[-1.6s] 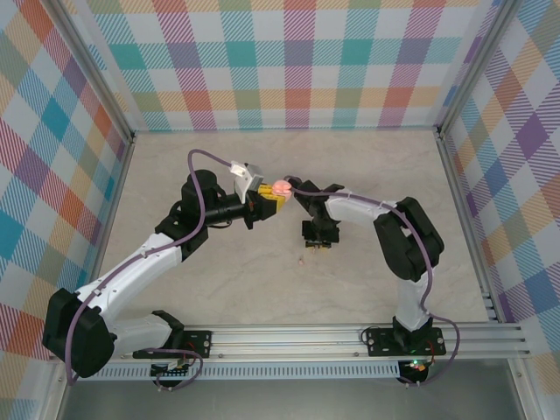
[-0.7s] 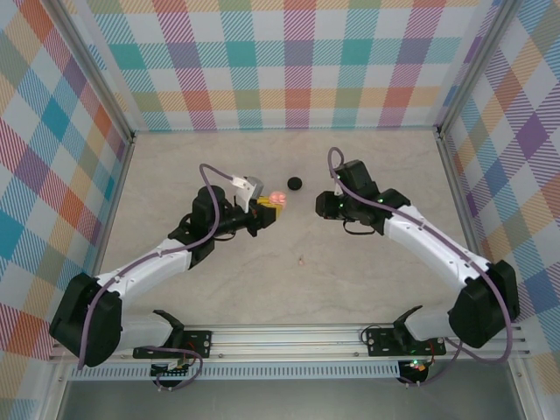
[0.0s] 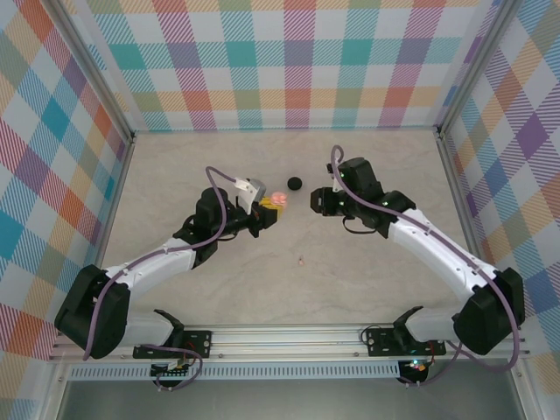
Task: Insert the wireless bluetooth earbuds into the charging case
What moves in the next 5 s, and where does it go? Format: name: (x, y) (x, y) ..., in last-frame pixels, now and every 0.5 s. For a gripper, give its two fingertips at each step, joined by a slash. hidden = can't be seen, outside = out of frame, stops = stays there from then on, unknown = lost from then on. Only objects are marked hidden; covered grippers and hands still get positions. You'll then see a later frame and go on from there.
pink charging case: (278, 200) (262, 199) (248, 199) stops
pink earbud: hidden hidden (264, 201) hidden hidden hidden hidden hidden hidden (317, 225) (316, 226)
robot's left gripper: (278, 205)/(281, 208) (261, 200)/(265, 202) (246, 204)/(251, 207) stops
robot's right gripper: (312, 199)/(321, 199) (287, 201)/(295, 201) (260, 189)/(270, 188) (255, 202)/(266, 198) (260, 202)/(267, 199) (283, 209)/(288, 207) (315, 224)/(321, 220) (318, 229)/(329, 227) (312, 221)/(323, 220) stops

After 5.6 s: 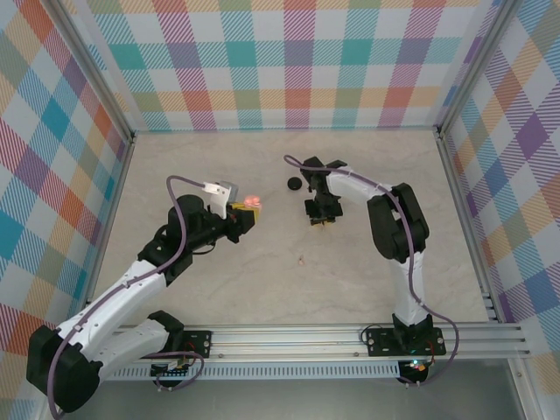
pink charging case: (252, 204) (263, 205) (274, 205) (283, 206) (290, 205) (292, 201) (292, 197) (291, 195) stops
robot's left gripper: (252, 208)/(256, 210) (262, 210)/(266, 212) (275, 211)/(279, 212) (285, 209)/(288, 211) (291, 210)/(293, 213) (294, 204)/(296, 207) (293, 202)/(296, 204) stops
robot's right gripper: (317, 223)/(323, 223) (316, 214)/(322, 213) (311, 200)/(317, 200) (302, 190)/(309, 189) (293, 188)/(299, 187) (291, 185)/(297, 184) (291, 187)/(297, 187) (290, 186)/(297, 185) (290, 186)/(296, 185) (290, 190)/(298, 188) (292, 192)/(303, 190)

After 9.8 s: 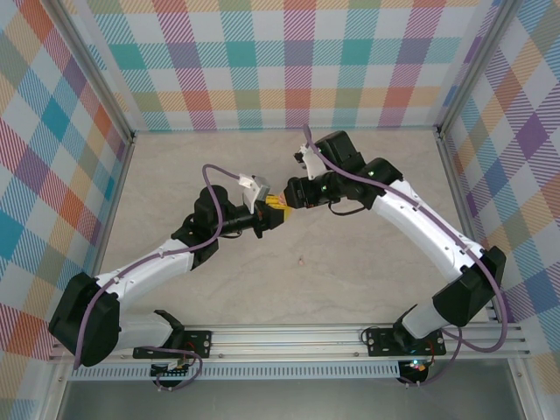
pink charging case: (285, 199) (285, 199) (286, 199) (286, 198) (285, 198) (284, 197) (281, 197) (276, 196) (270, 198) stops
robot's left gripper: (288, 205)/(290, 208) (287, 204)/(290, 208) (287, 204)/(289, 208) (284, 201)/(287, 205) (284, 200)/(287, 204) (284, 200)/(287, 204) (284, 200)/(287, 204) (279, 199)/(282, 203) (267, 204)/(270, 209) stops
robot's right gripper: (286, 199)/(296, 196) (286, 197)/(296, 195) (286, 196)/(295, 194) (289, 193)/(296, 191) (286, 194)/(296, 193) (282, 195)/(295, 193) (306, 191)/(320, 190) (321, 236)/(335, 237) (301, 257)/(310, 257) (294, 261)/(304, 261) (303, 256)/(308, 256)

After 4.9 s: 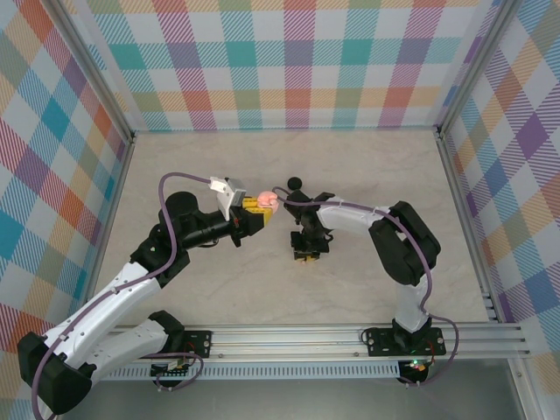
pink earbud: (304, 262) (312, 242) stops
robot's right gripper: (300, 259)/(306, 259) (309, 240)/(312, 240) (309, 234)/(317, 234) (318, 236)/(321, 236) (308, 234)/(311, 234) (299, 240)/(303, 238) (301, 235)/(316, 238) (303, 238)/(315, 242) (307, 239)/(312, 240) stops

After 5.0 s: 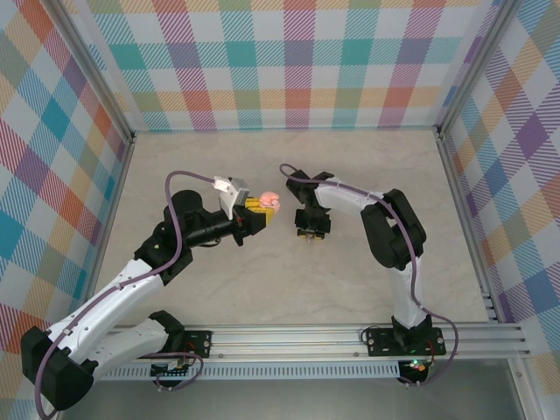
pink charging case: (270, 202) (270, 202) (270, 202) (274, 214) (279, 227) (284, 237) (288, 238) (291, 234) (293, 230) (294, 226) (295, 225)
pink earbud: (273, 203) (273, 203) (273, 203) (277, 215) (281, 228) (285, 239) (289, 240) (293, 236) (295, 232) (296, 228) hidden
robot's left gripper: (268, 206)/(271, 210) (268, 206)/(271, 210) (268, 207)/(271, 211) (274, 216)/(278, 219) (277, 233)/(280, 236) (282, 241)/(285, 244) (287, 241)/(290, 244) (290, 238)/(293, 241) (293, 233)/(295, 236) (294, 228)/(296, 231) (294, 228)/(297, 232)
robot's right gripper: (305, 236)/(314, 237) (305, 236)/(314, 238) (307, 236)/(313, 237) (309, 236)/(315, 237) (313, 230)/(319, 231) (310, 223)/(316, 224) (299, 223)/(304, 223) (295, 218)/(301, 218) stops

